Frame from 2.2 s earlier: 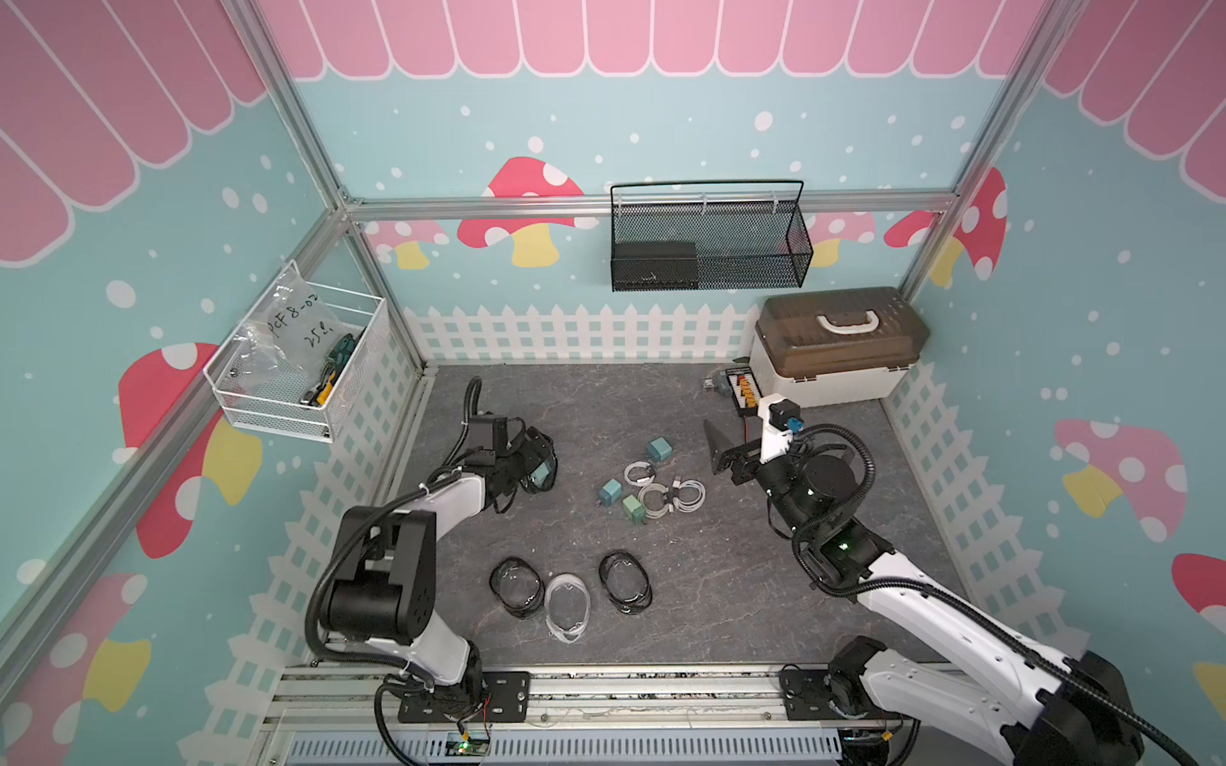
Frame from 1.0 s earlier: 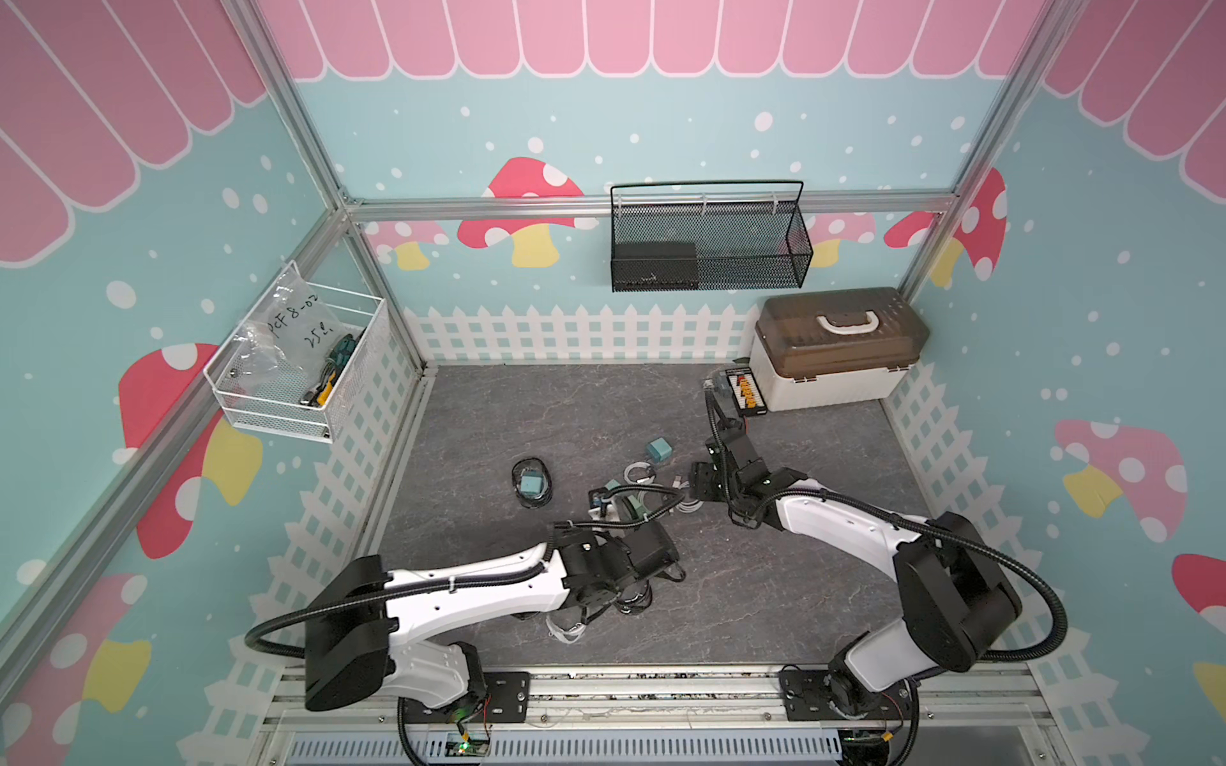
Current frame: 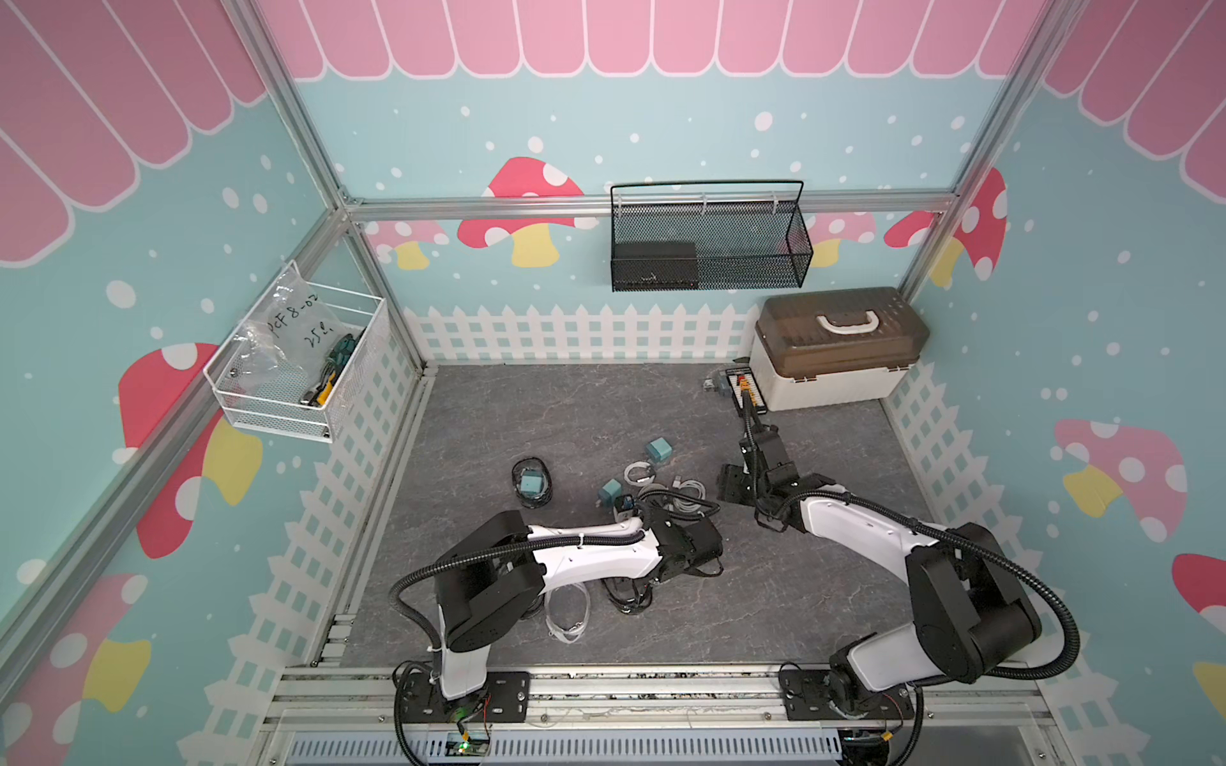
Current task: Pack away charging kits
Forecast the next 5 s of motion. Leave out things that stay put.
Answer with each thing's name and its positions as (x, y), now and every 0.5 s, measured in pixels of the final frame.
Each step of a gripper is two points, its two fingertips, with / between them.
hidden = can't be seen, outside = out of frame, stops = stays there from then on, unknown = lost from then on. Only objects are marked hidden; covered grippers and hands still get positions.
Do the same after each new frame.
black oval zip pouch: (626, 584) (631, 589) (628, 589) hidden hidden hidden hidden (680, 538) (692, 538) stops
coiled white cable: (686, 496) (686, 496) (686, 496) (686, 496) (690, 500) (701, 512) (708, 522) (707, 534) hidden hidden hidden
robot's left gripper: (617, 566)/(641, 559) (623, 574)/(646, 569) (636, 573)/(636, 573) (620, 550)/(621, 550) (595, 541)/(595, 541) (597, 534)/(597, 534) (648, 522)/(648, 522) (683, 515)/(683, 515) (700, 516)/(701, 517) stops
robot's right gripper: (718, 480)/(748, 485) (716, 482)/(745, 487) (714, 483)/(742, 488) (698, 492)/(722, 495) (696, 496)/(714, 495) (701, 495)/(702, 494) (731, 506)/(733, 506) (716, 525)/(717, 525) (711, 533)/(712, 533) (712, 531)/(712, 531) (719, 524)/(720, 524)

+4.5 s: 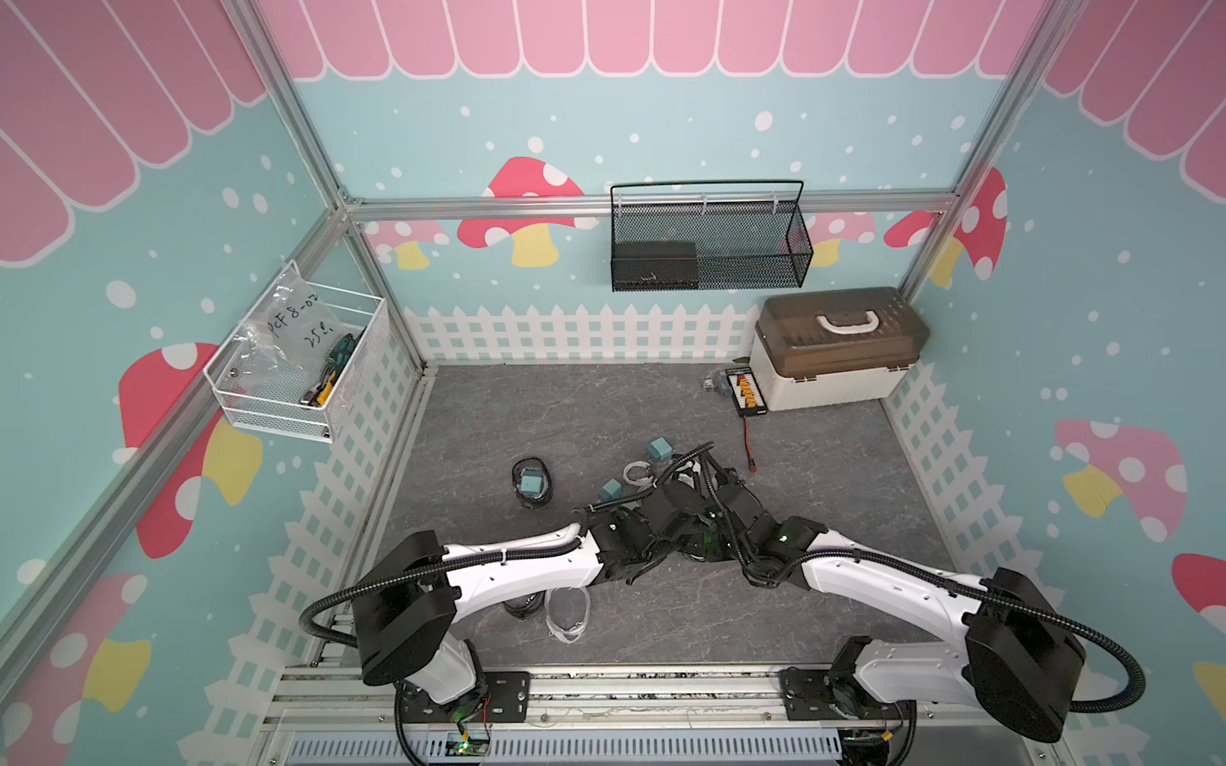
black oval zip pouch: (701, 538) (698, 537) (699, 536) (637, 528) (563, 529) (563, 534) (572, 536) (607, 539) (691, 518) (717, 506) (720, 508)
coiled white cable: hidden hidden hidden hidden (565, 529) (565, 534) (575, 536) (610, 539) (693, 521) (719, 510) (720, 511)
light green charger cube: hidden hidden hidden hidden (632, 507) hidden hidden hidden (725, 484) stops
robot's left gripper: (707, 518)/(707, 518) (702, 522)/(702, 522) (691, 523)/(691, 523) (661, 517)/(661, 517) (556, 510)/(556, 510) (552, 516)/(552, 516) (554, 516)/(554, 516) (597, 529)/(597, 529) (700, 492)/(700, 492) (718, 483)/(718, 483) (719, 487)/(719, 487)
robot's right gripper: (712, 531)/(712, 531) (719, 524)/(720, 524) (703, 522)/(716, 521) (700, 503)/(723, 502) (665, 496)/(689, 492) (616, 507)/(639, 500) (626, 518)/(639, 514) (661, 507)/(671, 505) (735, 500)/(744, 502) (722, 494)/(730, 496) (718, 499)/(725, 501)

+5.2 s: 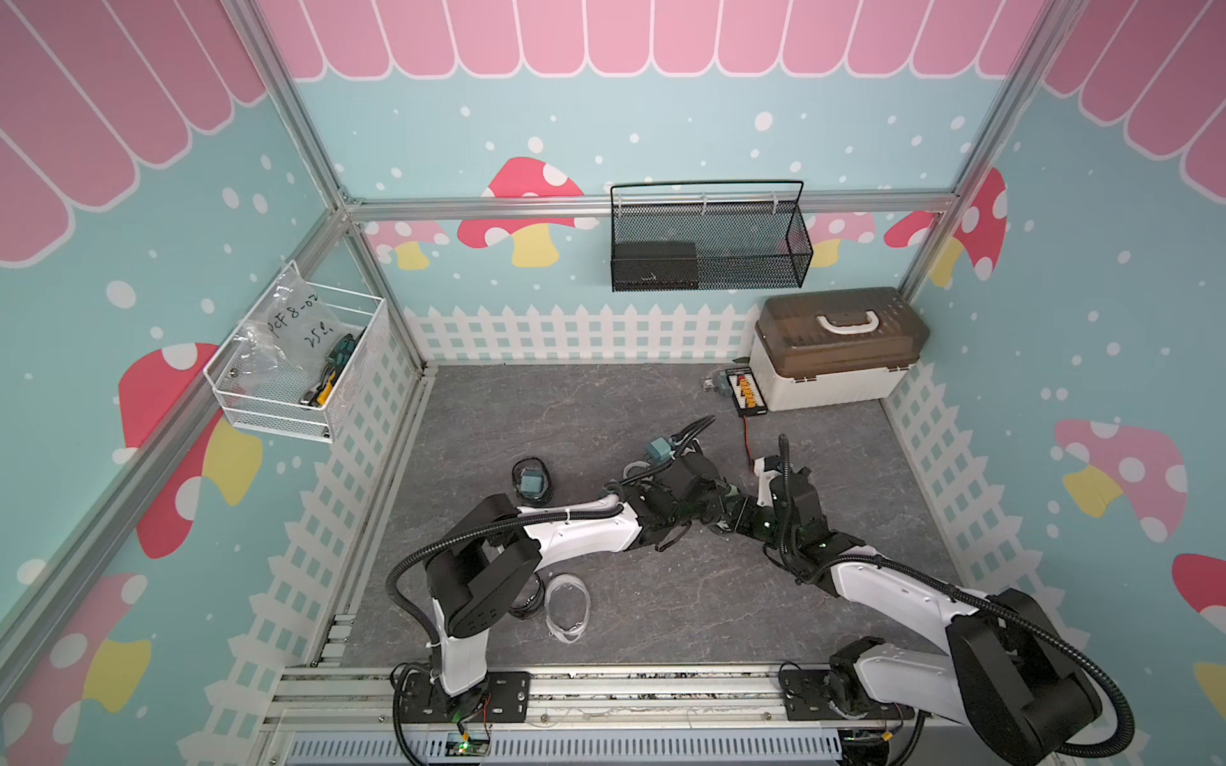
light green charger cube: (728, 496) hidden hidden hidden hidden hidden (705, 511) (708, 508) (713, 509) stops
robot's left gripper: (720, 489)/(720, 489) (720, 489)/(720, 489) (717, 491)/(717, 491) (712, 496)/(712, 496) (713, 493)/(713, 493) (712, 492)/(712, 492) (700, 490)/(717, 485) (671, 485)/(698, 478) (684, 494)/(711, 488) (694, 504)/(720, 498) (698, 507)/(723, 501)

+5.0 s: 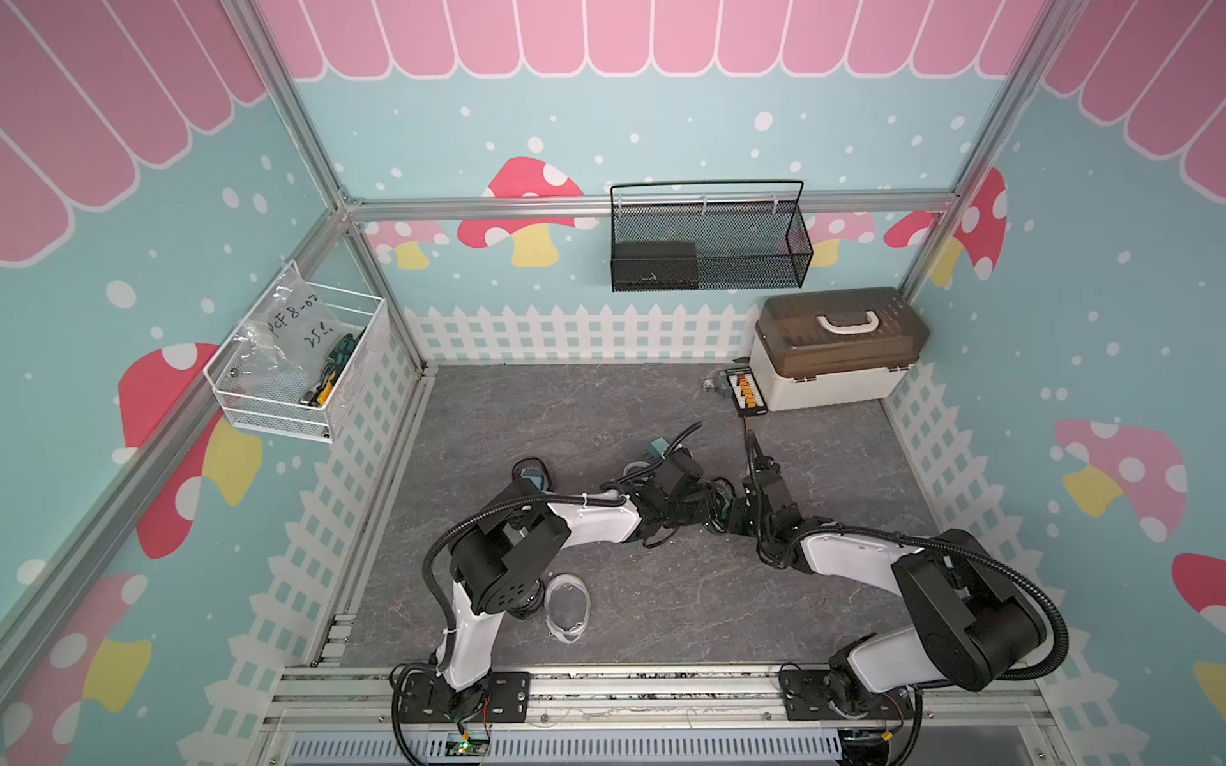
black oval zip pouch: (720, 504) (715, 501) (715, 500) (715, 499) (715, 498) (717, 498) (719, 484) (720, 427) (714, 425) stops
coiled white cable: (720, 504) (715, 502) (715, 502) (715, 502) (715, 502) (717, 501) (719, 488) (720, 429) (714, 425) (708, 422) (706, 419)
light green charger cube: (720, 507) (716, 505) (715, 503) (715, 502) (717, 506) (719, 506) (721, 493) (717, 432) (712, 424) (706, 419) (705, 415)
robot's left gripper: (698, 507)/(723, 501) (703, 505)/(725, 499) (709, 500)/(730, 492) (704, 494)/(726, 487) (718, 498)/(734, 494) (721, 498)/(734, 495) (724, 496)/(736, 493) (727, 427)/(738, 427) (715, 412)/(730, 423) (709, 402)/(726, 415) (714, 401)/(730, 414)
robot's right gripper: (736, 508)/(737, 508) (732, 505)/(733, 505) (730, 504)/(731, 504) (729, 503)/(730, 504) (730, 504)/(731, 504) (730, 503)/(731, 503) (732, 499)/(741, 500) (739, 477)/(758, 475) (677, 488)/(693, 476) (687, 481)/(701, 466) (678, 469)/(685, 462)

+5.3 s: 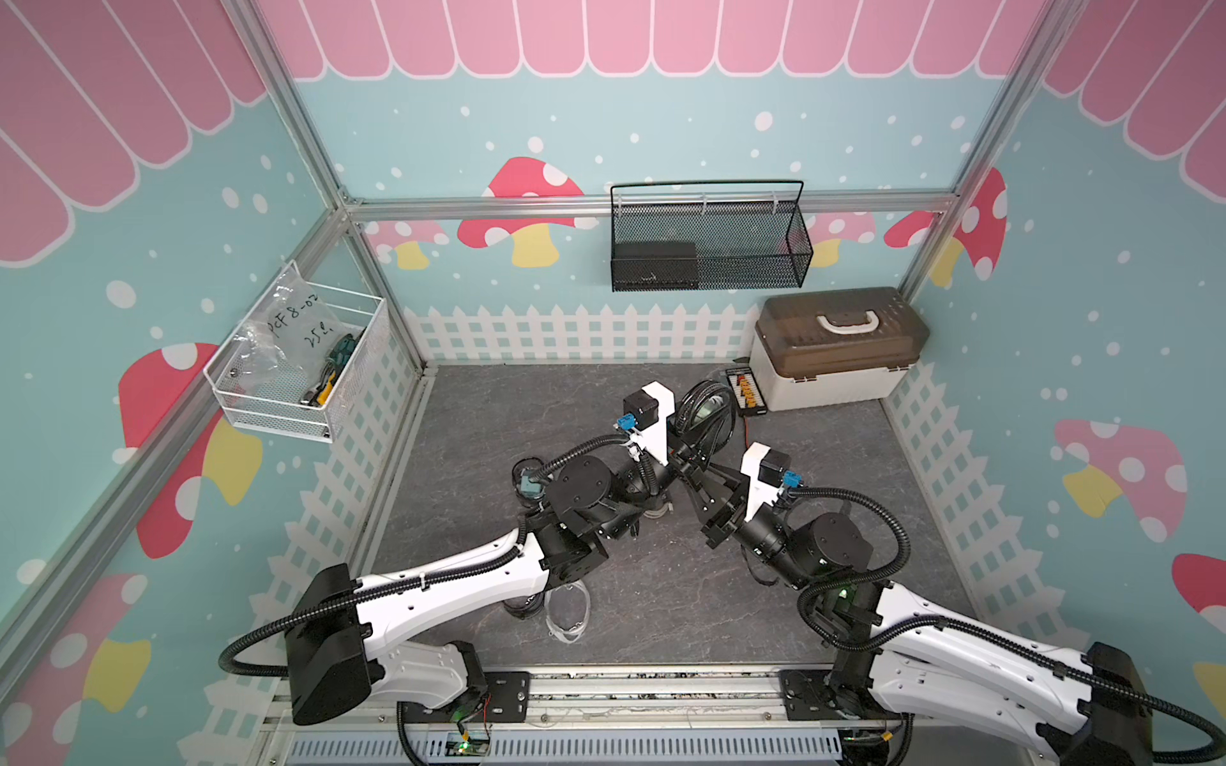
black oval zip pouch: (705, 417) (704, 416) (703, 414) (659, 397) (644, 396) (670, 410) (675, 413) (674, 411) (675, 408) (676, 406) (661, 411)
coiled white cable: (705, 416) (704, 414) (703, 412) (659, 398) (646, 398) (670, 409) (675, 410) (674, 408) (675, 406) (676, 404) (662, 410)
light green charger cube: (705, 412) (704, 410) (703, 408) (659, 402) (641, 403) (666, 418) (672, 419) (672, 417) (672, 413) (672, 412) (659, 416)
robot's left gripper: (708, 397)/(725, 408) (706, 395)/(724, 406) (706, 393)/(724, 404) (670, 377)/(686, 384) (644, 379)/(654, 383) (678, 393)/(691, 403) (680, 390)/(695, 401) (678, 389)/(693, 399) (679, 387)/(694, 397) (678, 385)/(693, 394) (666, 391)/(680, 399)
robot's right gripper: (679, 467)/(685, 460) (684, 460)/(691, 454) (683, 449)/(687, 446) (704, 451)/(705, 450) (685, 457)/(687, 456) (645, 458)/(651, 450) (657, 458)/(664, 450) (661, 454)/(670, 444) (659, 447)/(663, 442) (662, 440)/(663, 439) (674, 446)/(675, 446)

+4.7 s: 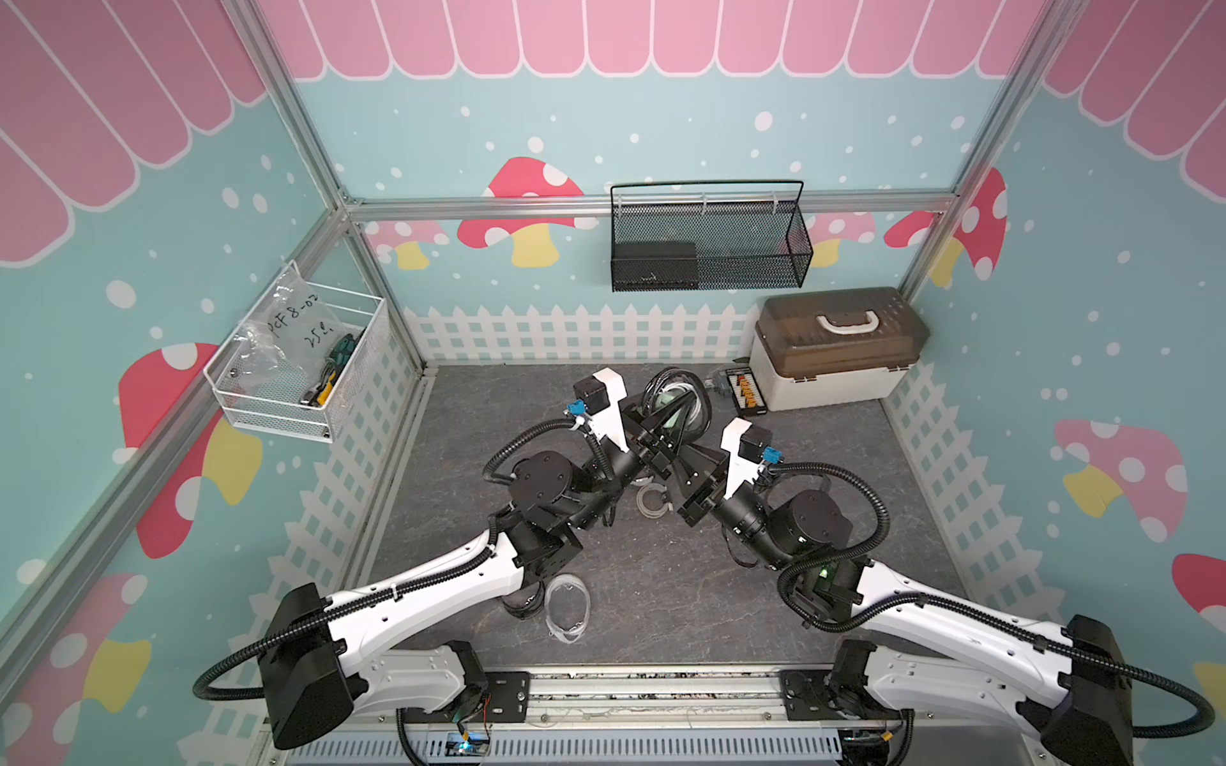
black oval zip pouch: (676, 406) (651, 414) (647, 423) (638, 454) (640, 455) (656, 446) (660, 452) (654, 454) (649, 455) (648, 452) (657, 440)
coiled white cable: (676, 404) (653, 414) (649, 423) (638, 454) (640, 455) (656, 446) (660, 452) (654, 454) (649, 455) (648, 452) (657, 440)
light green charger cube: (672, 412) (649, 419) (646, 429) (634, 460) (636, 459) (652, 449) (656, 454) (651, 454) (647, 454) (646, 450) (653, 442)
robot's left gripper: (676, 385)/(691, 394) (654, 390)/(668, 398) (651, 404)/(663, 413) (645, 432)/(655, 443) (647, 430)/(656, 445) (672, 425)/(681, 440) (674, 440)/(680, 459) (676, 451)/(680, 472) (670, 445)/(675, 472) (670, 438)/(674, 458) (672, 415)/(681, 430)
robot's right gripper: (665, 439)/(666, 438) (679, 444)/(680, 443) (682, 445)/(683, 444) (713, 414)/(715, 413) (675, 465)/(705, 431) (658, 489)/(688, 441) (663, 483)/(691, 438) (662, 490)/(671, 465) (662, 478)/(663, 476) (658, 471)/(660, 463) (676, 468)/(695, 440)

